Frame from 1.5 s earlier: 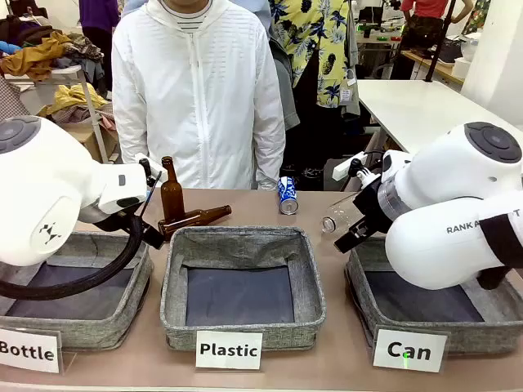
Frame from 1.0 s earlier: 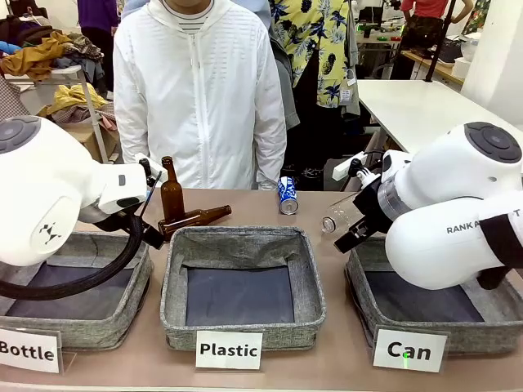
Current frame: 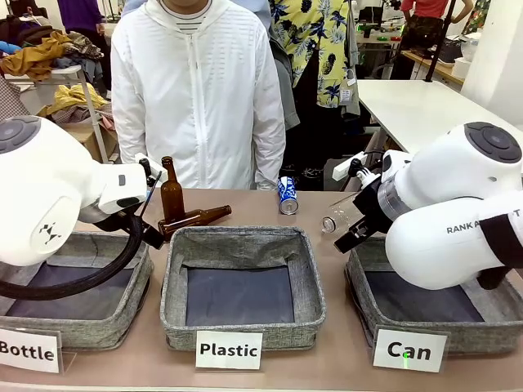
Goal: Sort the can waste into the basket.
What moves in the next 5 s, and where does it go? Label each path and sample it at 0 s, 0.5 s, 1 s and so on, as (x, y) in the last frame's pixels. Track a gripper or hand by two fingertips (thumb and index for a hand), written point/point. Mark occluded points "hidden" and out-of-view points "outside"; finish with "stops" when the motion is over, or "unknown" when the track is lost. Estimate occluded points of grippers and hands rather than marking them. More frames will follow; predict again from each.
small plastic bottle with blue cap: hidden hidden hidden (123, 190) (123, 190) (123, 190) (123, 190) (123, 191) (149, 201) (175, 210) (196, 231)
hand on the left: outside outside outside outside outside (149, 152)/(130, 164) (154, 185)/(132, 203) (145, 189)/(133, 203) (175, 195)/(166, 211) (205, 201)/(199, 218) (226, 208)/(220, 225)
robot's left gripper: (160, 246)/(132, 228) (161, 237)/(132, 219) (109, 186)/(82, 184) outside outside outside outside outside outside outside outside
robot's right gripper: (364, 226)/(336, 246) (363, 215)/(333, 231) (404, 188)/(374, 180) outside outside outside (490, 150)/(457, 132) (398, 159)/(365, 161) (399, 160)/(367, 163) (353, 153)/(324, 160) (307, 166)/(282, 173)

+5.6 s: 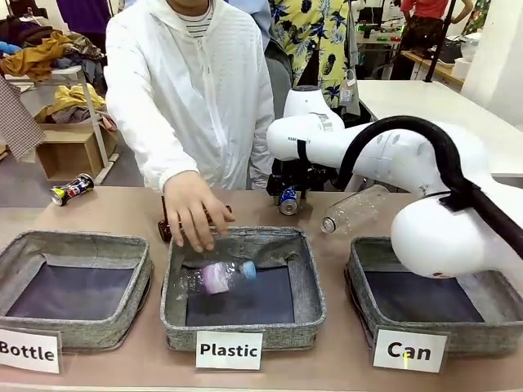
blue drink can: (287, 195) (290, 196) (291, 195) (315, 151) (359, 107) (397, 115) (420, 161) (433, 227) (452, 276) (452, 266) (418, 291)
small plastic bottle with blue cap: (212, 278) (223, 307) (225, 315) stops
brown glass bottle: (193, 221) (193, 221) (193, 221) (193, 221) (193, 221) (193, 221) (193, 221) (193, 221) (193, 222) (193, 222) (184, 205)
hand on the left: (234, 219)/(224, 235) (175, 125)/(183, 128) (164, 151)/(163, 161) (159, 185)/(154, 195) outside outside outside outside outside outside outside
hand on the right: outside outside outside outside outside outside (217, 171)/(224, 177) (205, 195)/(212, 206) (211, 210)/(214, 225) (211, 212)/(212, 225) (203, 197)/(205, 211)
robot's right gripper: (302, 198)/(277, 203) (293, 204)/(285, 205) (292, 202)/(287, 203) (311, 153)/(302, 156) (356, 111)/(356, 112) (391, 126)/(389, 124) (436, 176)/(433, 177) (420, 226)/(419, 233) (443, 283)/(445, 296) (442, 254)/(447, 287) (441, 255)/(445, 284)

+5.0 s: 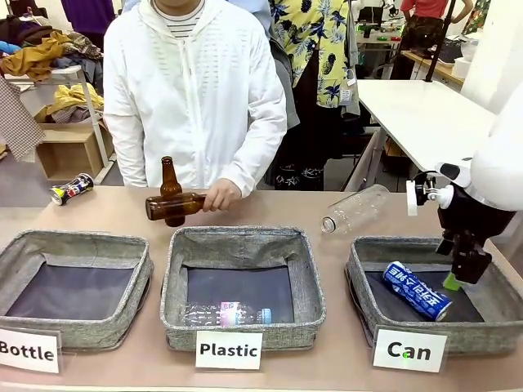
brown glass bottle: (184, 205) (123, 218) (106, 242) (90, 266) (82, 284) (75, 303) (71, 308) stops
hand on the left: outside outside outside outside outside outside outside outside (166, 175)/(161, 185) (171, 175)/(161, 188) (181, 175)/(162, 192)
hand on the right: (203, 197)/(205, 211) (149, 208)/(149, 225) (138, 215)/(135, 229) (127, 221)/(120, 233) (173, 165)/(167, 174) (223, 148)/(226, 154) outside outside outside outside outside
robot's left gripper: outside outside outside outside outside outside outside outside outside outside (28, 177)/(11, 156)
robot's right gripper: (441, 255)/(445, 284) (415, 224)/(404, 229) (413, 199)/(414, 172) (402, 203)/(399, 182) stops

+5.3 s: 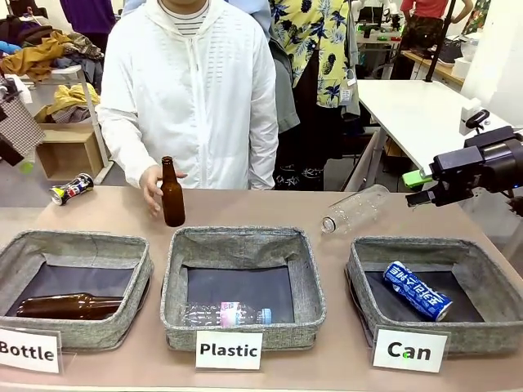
brown glass bottle: (172, 194) (172, 192) (156, 186) (112, 212) (90, 246) (85, 273) (83, 278) stops
hand on the left: (186, 175)/(163, 194) (188, 185)/(173, 194) (171, 183)/(159, 188) (126, 203)/(117, 218) (105, 236)/(97, 259) (108, 243)/(99, 265) (132, 178)/(124, 189) (154, 163)/(148, 170) (159, 184)/(153, 190) outside outside
robot's left gripper: (27, 169)/(10, 149) (40, 176)/(27, 163) outside outside outside outside outside outside (40, 171)/(27, 158) (71, 189)/(54, 176) (75, 190)/(61, 177)

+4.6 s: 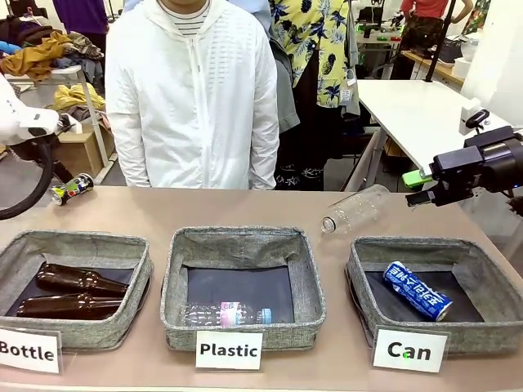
black drink can: (72, 189) (72, 189) (73, 189) (70, 185) (68, 181) (43, 157) (8, 188) (7, 198) (60, 203) (62, 202) (46, 199)
large clear plastic bottle: (356, 208) (356, 208) (356, 208) (356, 208) (356, 208) (355, 210) (343, 196) (308, 192) (259, 224) (234, 264) (237, 285)
hand on the right: outside outside (258, 190)/(265, 197) (288, 195)/(311, 200) (318, 199)/(358, 203) (342, 201)/(368, 212) (331, 189)/(353, 195) (296, 195)/(323, 194) (252, 227)/(272, 233) (229, 244)/(242, 255) (234, 192)/(248, 199)
robot's left gripper: (73, 190)/(57, 176) (73, 191)/(59, 178) (73, 198)/(60, 187) (70, 195)/(66, 193) (69, 192)/(64, 188) (40, 169)/(40, 163) outside outside (74, 228)/(87, 213) (57, 218)/(68, 204) (28, 216)/(40, 200)

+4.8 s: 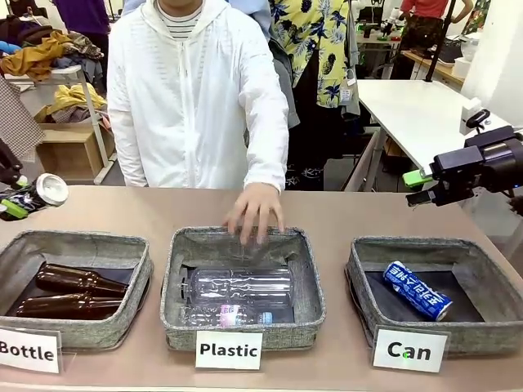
black drink can: (32, 198) (66, 201) (240, 190) (339, 202) (390, 230) (441, 258) (402, 299) stops
hand on the right: (229, 233)/(244, 243) (243, 130)/(256, 132) outside outside outside outside outside outside outside outside outside
robot's left gripper: (26, 214)/(37, 198) (56, 218)/(67, 203) (207, 209)/(214, 193) (412, 217)/(407, 199) (421, 266)/(415, 251) (440, 270)/(428, 237) (434, 264)/(423, 227) (360, 212)/(350, 190) (191, 130)/(196, 132) (76, 156)/(97, 165) (85, 151)/(106, 159)
robot's right gripper: (406, 203)/(403, 181) (413, 206)/(409, 183) outside outside outside outside outside outside (432, 190)/(421, 162) (374, 179)/(370, 149) (376, 178)/(372, 147)

